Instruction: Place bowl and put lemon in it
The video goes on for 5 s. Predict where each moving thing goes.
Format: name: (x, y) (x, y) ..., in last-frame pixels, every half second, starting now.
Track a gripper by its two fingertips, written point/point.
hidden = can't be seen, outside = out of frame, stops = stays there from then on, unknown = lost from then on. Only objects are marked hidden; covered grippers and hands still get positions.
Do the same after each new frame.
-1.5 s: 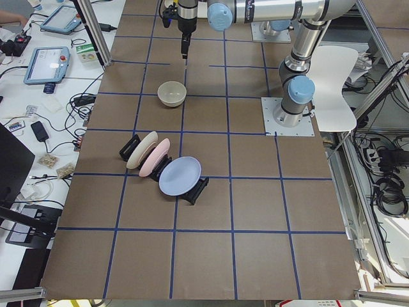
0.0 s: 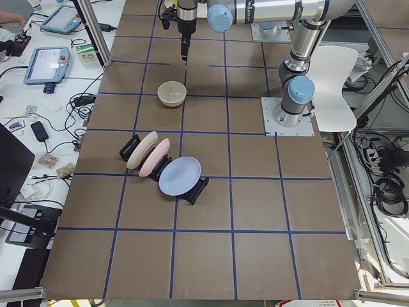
cream bowl: (172, 94) (172, 94) (172, 94) (172, 94) (172, 94) (172, 86) (173, 73) (174, 59) (181, 54) (187, 55) (189, 58)
black robot gripper: (185, 61)/(185, 56) (181, 73)/(181, 68) (175, 91)/(175, 86) (169, 108)/(169, 102) (170, 108)/(170, 104) (171, 99)/(171, 96) (174, 85)/(174, 81) (176, 70)/(176, 67) (184, 65)/(184, 62) (189, 65)/(189, 62) (188, 68)/(188, 64)

